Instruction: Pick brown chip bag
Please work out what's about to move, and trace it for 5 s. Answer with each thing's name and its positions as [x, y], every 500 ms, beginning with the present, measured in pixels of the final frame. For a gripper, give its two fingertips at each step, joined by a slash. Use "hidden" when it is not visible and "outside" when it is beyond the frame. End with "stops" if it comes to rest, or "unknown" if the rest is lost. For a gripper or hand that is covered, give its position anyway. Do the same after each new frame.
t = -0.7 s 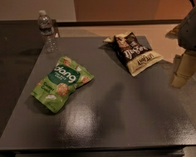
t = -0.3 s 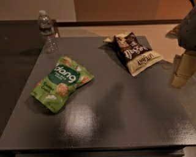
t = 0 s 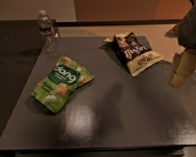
robot gripper: [174, 85]/[166, 35] [155, 83]/[159, 37] [140, 77]/[153, 37] [131, 70]/[150, 38] [130, 64]/[151, 39] [130, 61]/[148, 40] [128, 60]/[146, 41] [127, 60]/[142, 44] [128, 60]/[138, 49] [128, 58]/[135, 51] [129, 55]/[134, 50]

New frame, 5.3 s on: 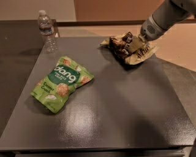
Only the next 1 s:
brown chip bag: [129, 48] [127, 43] [126, 35]
robot gripper: [128, 52]/[133, 47] [128, 44]/[132, 40] [129, 36]/[133, 32]

